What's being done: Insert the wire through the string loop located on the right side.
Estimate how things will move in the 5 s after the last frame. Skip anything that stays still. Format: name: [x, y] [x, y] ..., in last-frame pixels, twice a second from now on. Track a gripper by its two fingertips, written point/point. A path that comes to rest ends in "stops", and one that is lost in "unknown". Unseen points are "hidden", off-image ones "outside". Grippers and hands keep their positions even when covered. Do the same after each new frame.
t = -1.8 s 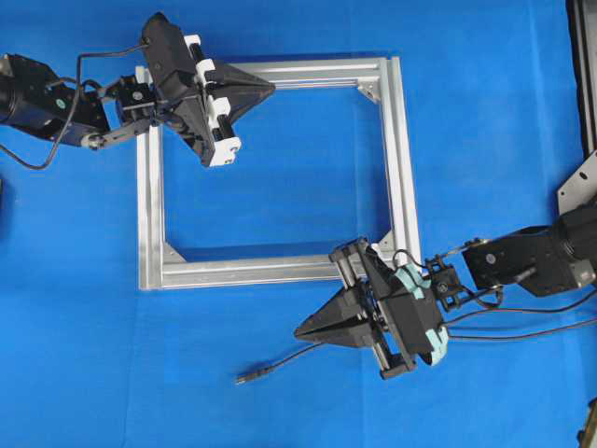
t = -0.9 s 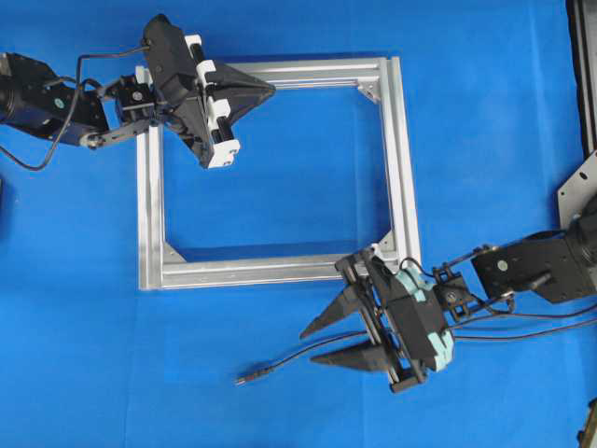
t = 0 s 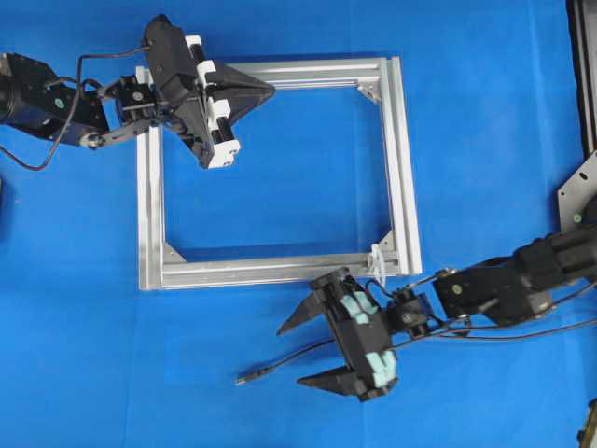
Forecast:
black wire with plug: [413, 336] [413, 336] [413, 339] [414, 339] [416, 340] [417, 341] [417, 341] [417, 341] [433, 338] [467, 311] [493, 285]
robot's right gripper: [298, 389]/[278, 332] [296, 383]/[280, 333] [287, 361]/[286, 358] [287, 359]/[286, 358] [295, 356]/[294, 354] [297, 355]/[296, 354] [296, 355]/[296, 353] [297, 355]/[296, 354] [327, 350]/[327, 349] [410, 322]/[409, 320] [454, 303]/[454, 301]

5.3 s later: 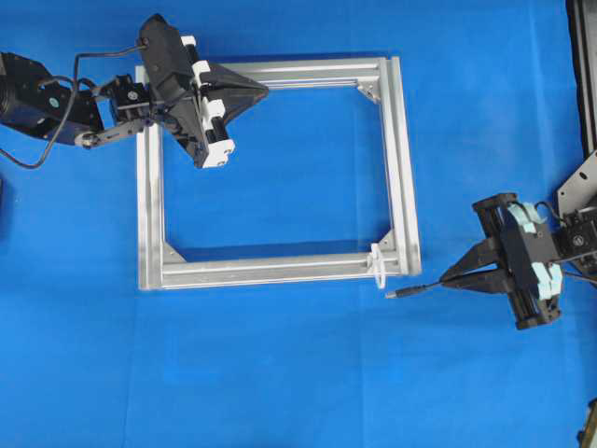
black wire with plug: [491, 273] [489, 253] [489, 253] [489, 253] [489, 253] [489, 253] [489, 253] [488, 253] [479, 257] [465, 263] [463, 263]
robot's left gripper: [265, 94]/[267, 98] [266, 94]/[267, 98] [265, 94]/[267, 98] [265, 94]/[267, 98] [266, 95]/[267, 98] [266, 94]/[267, 98] [265, 94]/[267, 98] [266, 95]/[267, 98] [265, 94]/[267, 98] [265, 95]/[267, 98] [271, 131]/[272, 135]
robot's right gripper: [445, 283]/[444, 282] [439, 258]/[439, 257] [439, 258]/[439, 256] [438, 258]/[438, 256] [438, 258]/[438, 256] [438, 257]/[438, 256] [438, 257]/[438, 256] [438, 257]/[438, 256] [427, 259]/[427, 257] [386, 267]/[386, 265] [384, 267]/[384, 265]

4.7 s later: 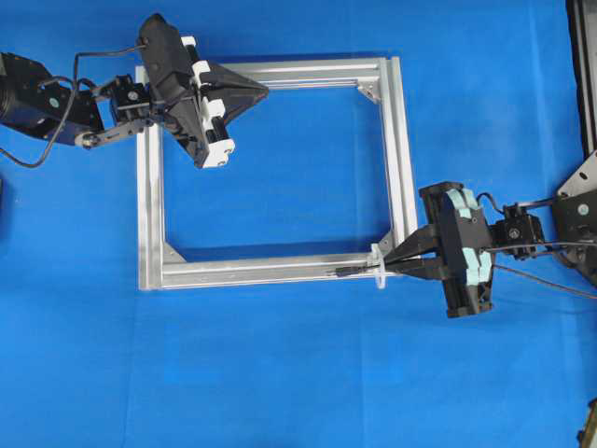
robot's left gripper: [266, 95]/[267, 99] [272, 178]/[273, 182] [262, 276]/[262, 280] [318, 271]/[317, 276] [364, 271]/[363, 278] [365, 242]/[361, 308] [365, 243]/[361, 309] [360, 245]/[357, 309] [353, 250]/[350, 310] [351, 250]/[348, 309] [351, 270]/[350, 279]

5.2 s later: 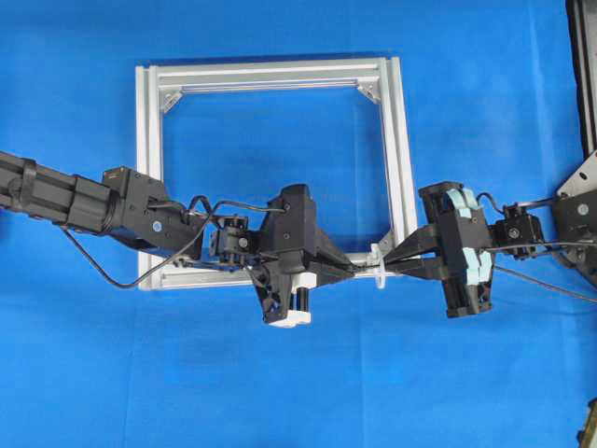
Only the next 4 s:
black wire with plug: [463, 263] [463, 264] [463, 264] [432, 271] [385, 283] [371, 281] [374, 279] [378, 274] [378, 274]
robot's left gripper: [351, 270]/[351, 279] [351, 270]/[351, 279] [351, 270]/[351, 279] [291, 265]/[290, 274] [190, 260]/[189, 269] [159, 269]/[157, 278] [162, 259]/[155, 289] [165, 236]/[153, 296] unknown
robot's right gripper: [384, 267]/[384, 265] [385, 270]/[384, 262] [393, 295]/[385, 238] stops

